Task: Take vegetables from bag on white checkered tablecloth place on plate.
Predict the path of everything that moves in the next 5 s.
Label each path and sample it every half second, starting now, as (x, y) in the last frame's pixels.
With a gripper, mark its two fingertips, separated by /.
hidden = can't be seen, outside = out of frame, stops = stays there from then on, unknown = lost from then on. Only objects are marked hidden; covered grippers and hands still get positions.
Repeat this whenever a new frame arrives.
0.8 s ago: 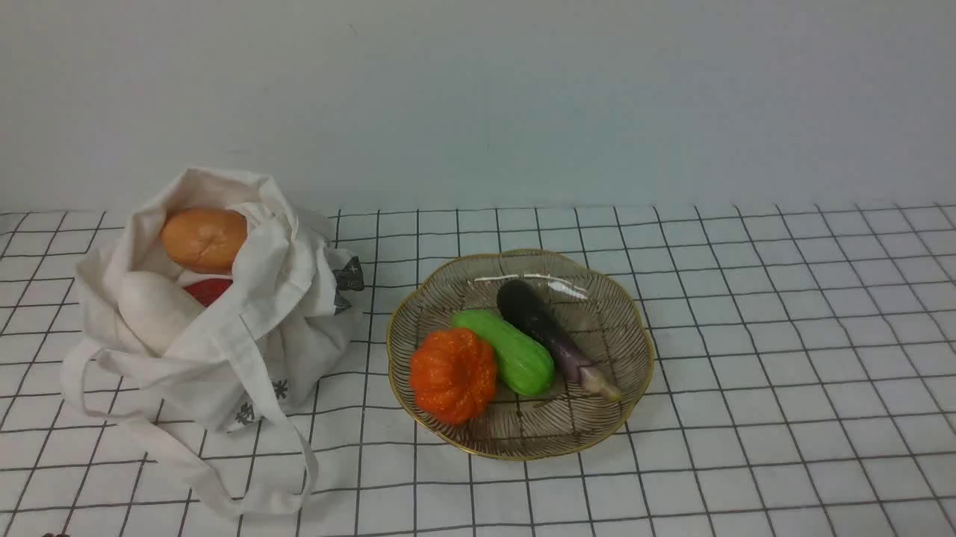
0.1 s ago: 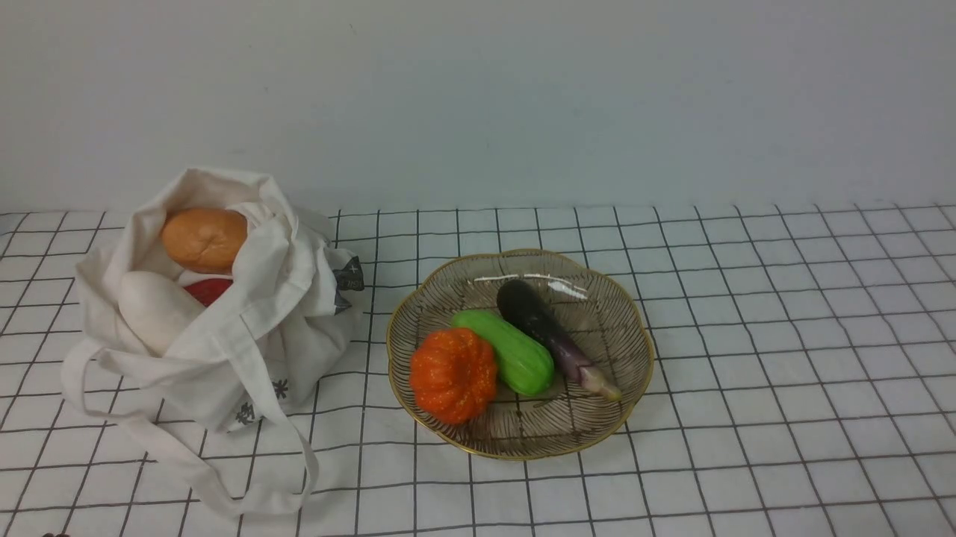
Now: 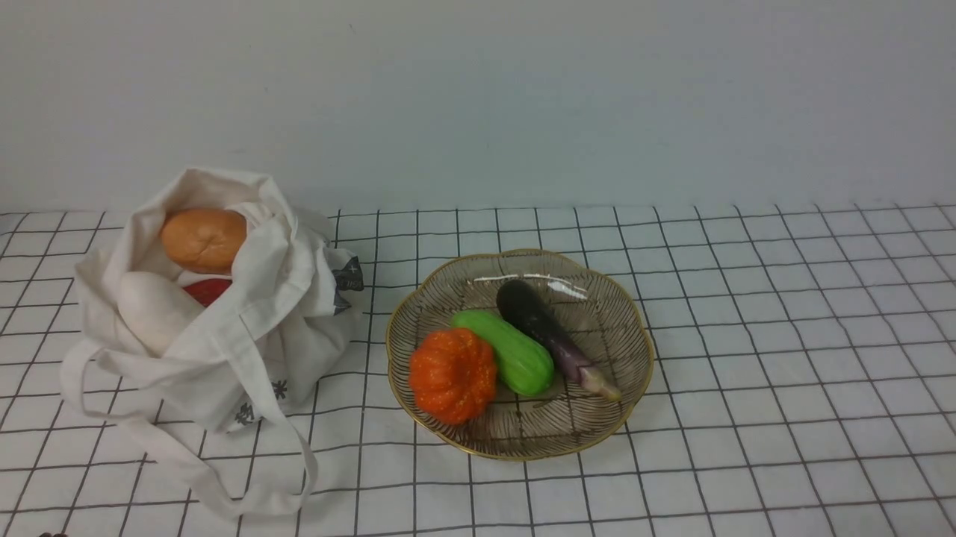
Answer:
white radish with green leaves: (173, 322) (173, 322) (173, 322) (173, 324) (173, 326) (165, 293) (151, 237) (137, 181) (407, 200) (504, 265) (536, 316)
robot's left gripper: outside outside (1, 324)/(1, 324) (103, 291)/(103, 291) (119, 271)/(136, 265) (114, 306)/(184, 284) (112, 278)/(160, 264) (15, 136)/(76, 124) (348, 105)/(401, 100) (484, 223)/(529, 227) (479, 247)/(541, 254)

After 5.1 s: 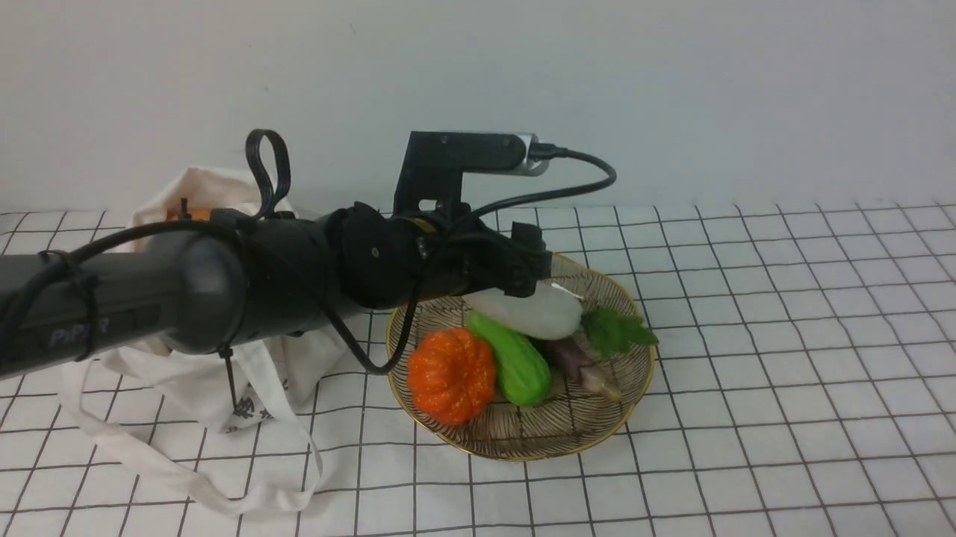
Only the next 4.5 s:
robot's left gripper: (474, 246)/(543, 254) (424, 185)/(464, 186) (223, 36)/(223, 36) outside outside (29, 526)/(29, 526) outside stops

